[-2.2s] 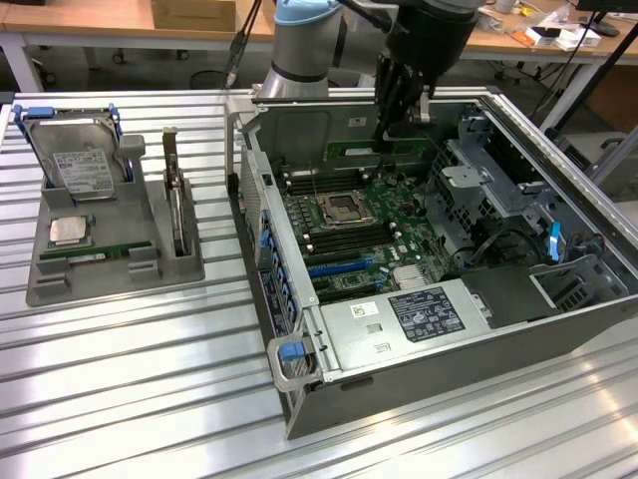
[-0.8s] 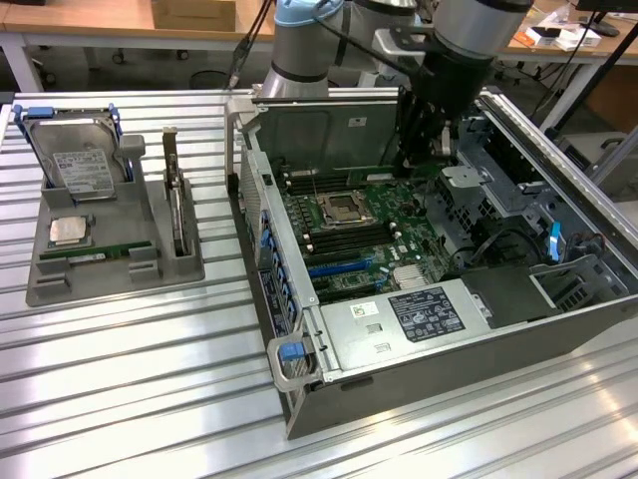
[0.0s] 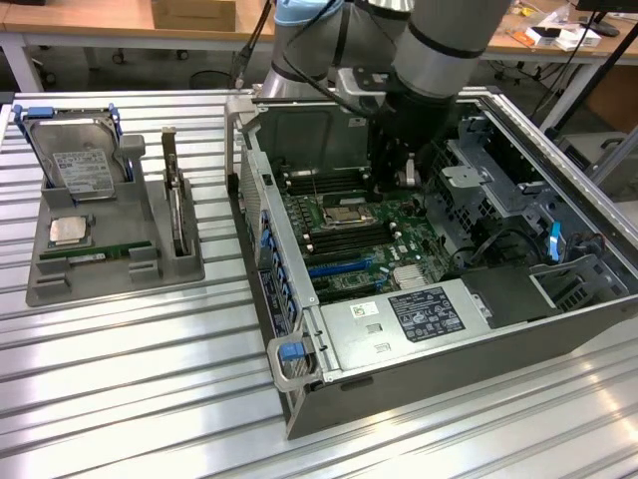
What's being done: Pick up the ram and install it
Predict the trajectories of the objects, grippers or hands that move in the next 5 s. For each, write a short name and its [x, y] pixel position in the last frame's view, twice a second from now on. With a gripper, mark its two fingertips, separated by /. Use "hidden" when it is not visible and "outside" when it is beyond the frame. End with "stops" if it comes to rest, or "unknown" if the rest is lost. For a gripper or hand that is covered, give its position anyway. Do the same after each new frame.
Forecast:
green RAM stick: [367, 198] [366, 206] [365, 215] [362, 221] [360, 224] [358, 226] [357, 229] stops
gripper: [372, 198]/[373, 200] [370, 204]/[371, 207] [366, 212]/[367, 215] [365, 219]/[365, 221] [363, 223]/[364, 225] [361, 224]/[362, 226] [360, 228]/[361, 230] stops

